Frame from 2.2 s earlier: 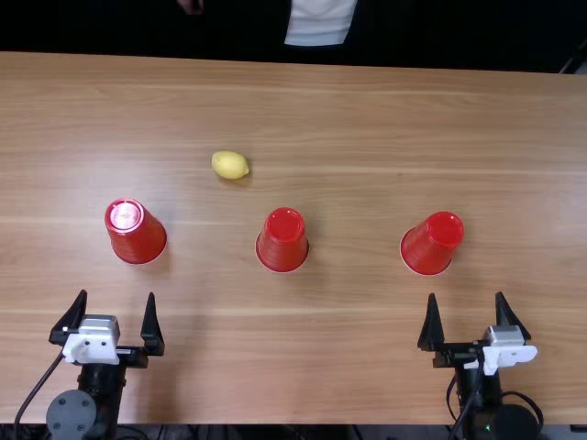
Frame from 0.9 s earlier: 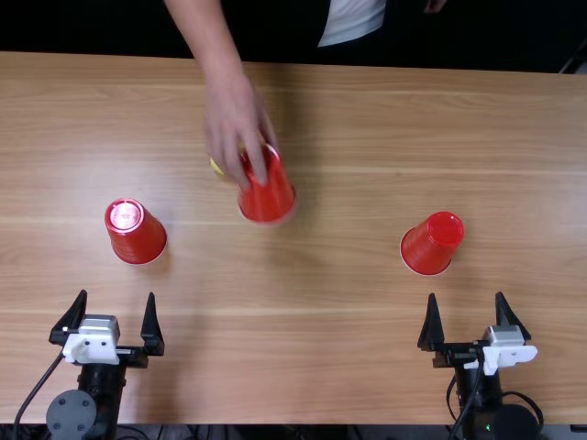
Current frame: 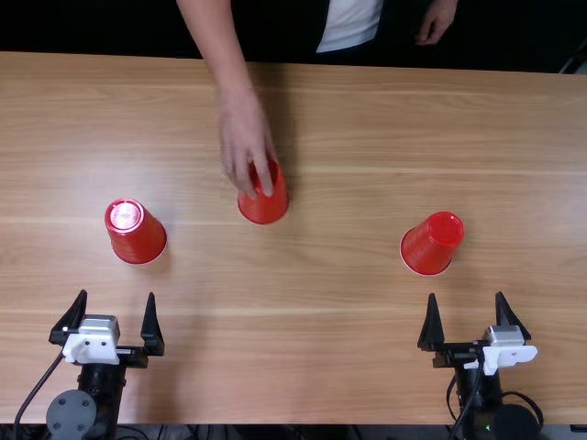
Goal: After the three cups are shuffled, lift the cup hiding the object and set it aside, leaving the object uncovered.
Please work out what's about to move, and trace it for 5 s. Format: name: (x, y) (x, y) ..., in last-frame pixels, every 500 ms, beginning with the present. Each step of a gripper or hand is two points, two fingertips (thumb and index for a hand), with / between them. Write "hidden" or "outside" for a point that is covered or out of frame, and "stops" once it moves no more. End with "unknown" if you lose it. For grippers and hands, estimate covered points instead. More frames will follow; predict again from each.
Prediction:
red plastic cup: (262, 191) (292, 235) (320, 252) (349, 266) (377, 272) (404, 252) (423, 232) (385, 213) (347, 193) (297, 185) (199, 220)
red plastic cup: (432, 243) (432, 243) (401, 227) (367, 210) (335, 203) (308, 224) (285, 242) stops
red plastic cup: (136, 232) (136, 232) (136, 232) (136, 232) (136, 232) (136, 232) (142, 235) (188, 261) (233, 287) (290, 300) (390, 263)
hand on the left: (276, 165)/(270, 195) (304, 206)/(302, 243) (334, 220)/(331, 252) (363, 232)/(360, 259) (393, 234)/(389, 257) (420, 210)/(417, 229) (436, 192)/(435, 208) (380, 219)/(379, 237) (325, 245)/(323, 265) (301, 259)/(299, 281) (405, 226)/(403, 245)
hand on the right: (420, 39)/(417, 44) (411, 47)/(407, 53) (391, 86)/(390, 96) (371, 126)/(372, 141) (351, 154)/(354, 174) (332, 146)/(331, 176) (316, 139)/(312, 176) (321, 137)/(316, 171) (326, 135)/(320, 166) (310, 139)/(301, 168) (211, 171)/(193, 201)

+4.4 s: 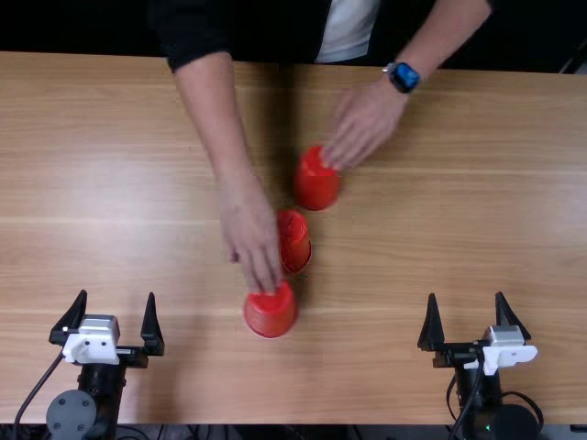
red plastic cup: (316, 178) (218, 213) (157, 234) (151, 233) (145, 231) stops
red plastic cup: (270, 308) (370, 270) (429, 246) (428, 242) (426, 238) stops
hand on the left: (280, 266)/(278, 288) (384, 233)/(382, 252) (407, 187)/(404, 203) (308, 121)/(302, 132) (210, 56)/(200, 61) (194, 38)/(185, 43) (209, 38)/(202, 45) (223, 39)/(218, 47) (225, 41)/(221, 50) stops
hand on the right: (330, 133)/(323, 161) (231, 164)/(215, 194) (206, 161)/(187, 187) (293, 105)/(281, 121) (380, 49)/(374, 55) (409, 37)/(405, 41) (417, 42)/(414, 47) (425, 46)/(422, 52) (427, 51)/(424, 58) stops
robot's left gripper: (88, 290)/(152, 293) (88, 290)/(152, 293) (88, 290)/(152, 293) (88, 290)/(152, 293) (88, 290)/(152, 293) (88, 290)/(152, 293) (88, 290)/(152, 293) (88, 290)/(152, 293) (85, 291)/(150, 294) (58, 289)/(133, 292) (43, 284)/(122, 284)
robot's right gripper: (433, 293)/(497, 291) (433, 293)/(497, 291) (433, 293)/(497, 291) (433, 293)/(497, 291) (433, 293)/(497, 291) (433, 293)/(497, 291) (433, 293)/(497, 291) (433, 293)/(497, 291) (440, 293)/(507, 290) (456, 283)/(529, 281) (467, 278)/(542, 275)

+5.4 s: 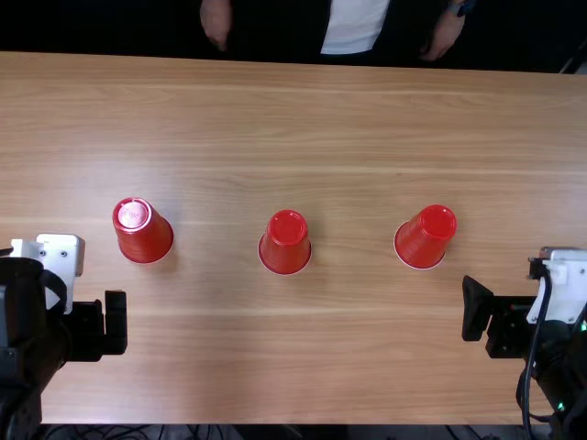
red plastic cup: (143, 231) (143, 231) (143, 231) (143, 231) (143, 231) (143, 231) (143, 231) (141, 229) (136, 224) (99, 212) (70, 249)
robot's left gripper: (38, 292)/(119, 292) (49, 296)/(126, 297) (61, 259)/(134, 260) (79, 225)/(146, 227) (87, 210)/(150, 212) (96, 212)/(156, 215) (102, 219)/(160, 222) (111, 222)/(154, 224) (111, 223)/(145, 225) (70, 208)/(108, 206) (34, 248)/(72, 240)
robot's right gripper: (466, 277)/(540, 275) (453, 287)/(522, 286) (452, 286)/(520, 284) (452, 286)/(521, 283) (452, 285)/(521, 282) (452, 285)/(521, 282) (452, 285)/(521, 282) (452, 285)/(521, 282) (452, 285)/(521, 283) (452, 285)/(521, 283) (454, 291)/(523, 288)

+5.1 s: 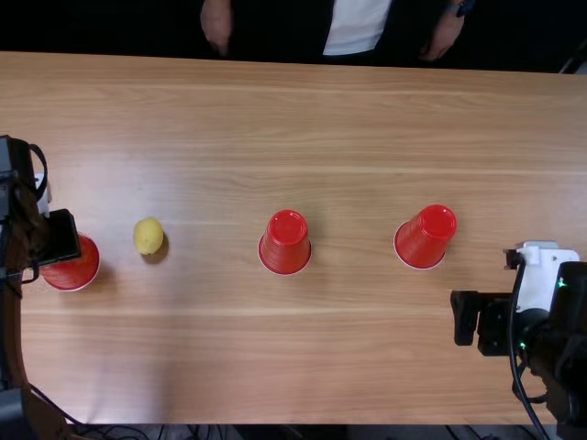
red plastic cup: (63, 259) (72, 278) (75, 284) stops
robot's left gripper: (32, 257)/(69, 248) (42, 282)/(85, 271) (31, 286)/(87, 271) outside/(70, 258) (30, 319)/(106, 308) (42, 352)/(113, 341) (51, 338)/(118, 327) (52, 308)/(118, 298) (56, 297)/(121, 287) stops
robot's right gripper: (453, 293)/(523, 291) (455, 299)/(525, 296) (455, 299)/(525, 296) (453, 304)/(523, 301) (453, 326)/(523, 323) (441, 350)/(508, 346) (439, 332)/(506, 328) (451, 299)/(523, 296) (455, 292)/(527, 292) (437, 293)/(502, 293) (437, 293)/(502, 293)

